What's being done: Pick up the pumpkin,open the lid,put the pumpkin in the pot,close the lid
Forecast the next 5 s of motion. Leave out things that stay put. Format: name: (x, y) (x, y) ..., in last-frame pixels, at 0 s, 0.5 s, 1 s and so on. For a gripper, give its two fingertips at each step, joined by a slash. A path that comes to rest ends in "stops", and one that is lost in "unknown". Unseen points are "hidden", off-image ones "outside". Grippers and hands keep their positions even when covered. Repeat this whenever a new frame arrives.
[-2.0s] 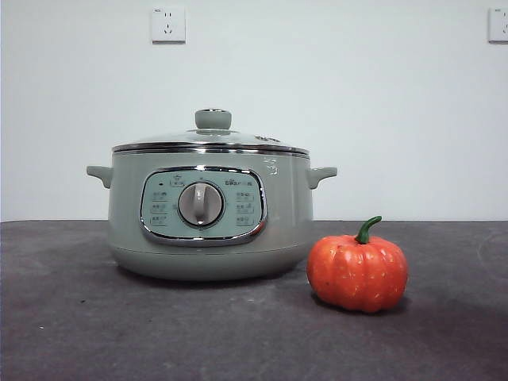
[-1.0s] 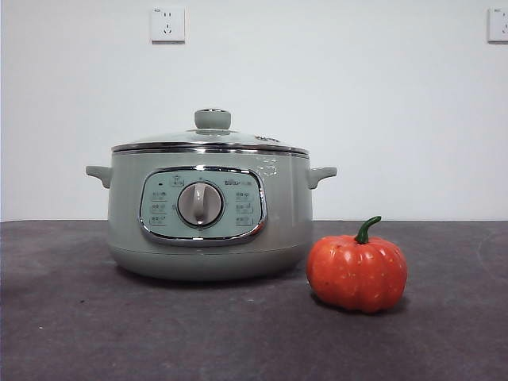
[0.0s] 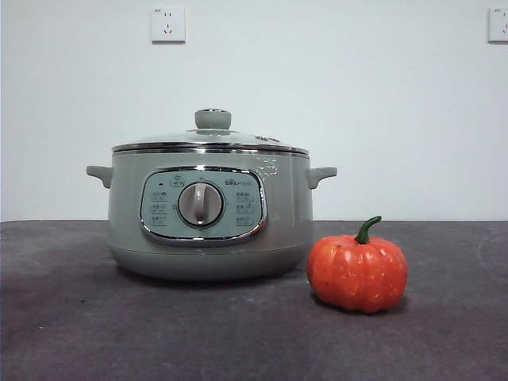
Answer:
orange pumpkin: (357, 271) (357, 271) (357, 271) (357, 271) (367, 225) (397, 84) (431, 17) (443, 5) (441, 4) stops
glass pot lid with knob: (210, 137) (210, 137) (210, 137) (210, 137) (210, 137) (210, 137) (210, 137) (210, 137) (210, 137) (210, 137) (209, 121)
left gripper: outside outside outside outside outside (33, 22)/(79, 0) (116, 53)/(164, 25) (182, 119)/(231, 101) (188, 122)/(235, 111) (198, 118)/(225, 114) (198, 99)/(225, 95)
right gripper: outside outside (362, 146)/(430, 174) (327, 244)/(398, 247) (335, 221)/(407, 220) (368, 69)/(441, 88) outside outside outside outside outside

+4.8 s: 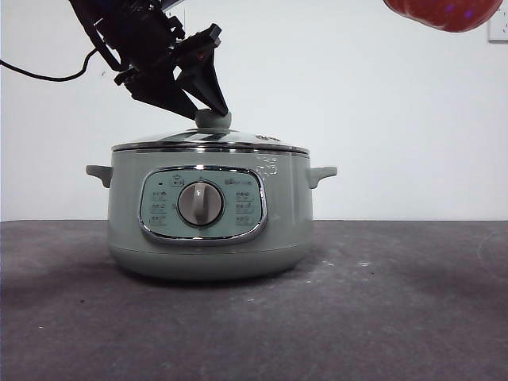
orange pumpkin: (442, 1) (441, 0) (357, 24) (259, 97) hidden hidden hidden hidden hidden hidden hidden
glass pot lid with knob: (210, 137) (208, 101) (131, 19) hidden hidden hidden hidden (139, 46) (181, 99) (199, 122) (206, 129)
left gripper: (198, 118)/(225, 114) (196, 75)/(223, 70) outside outside outside outside outside outside (171, 66)/(201, 65) (190, 93)/(218, 91) (197, 104)/(224, 100)
right gripper: outside outside (310, 9)/(370, 42) (236, 84)/(288, 106) (210, 153)/(264, 164) (207, 166)/(267, 169) (216, 113)/(278, 117) outside outside outside outside

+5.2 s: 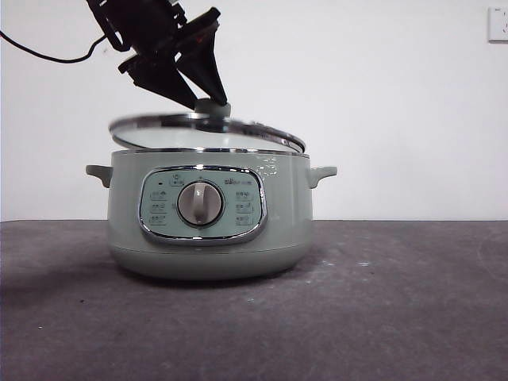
left gripper: (198, 108)/(225, 104) (199, 117)/(226, 113) (198, 117)/(225, 113) (187, 121)/(231, 108) (165, 65)/(211, 43) outside outside outside outside outside outside

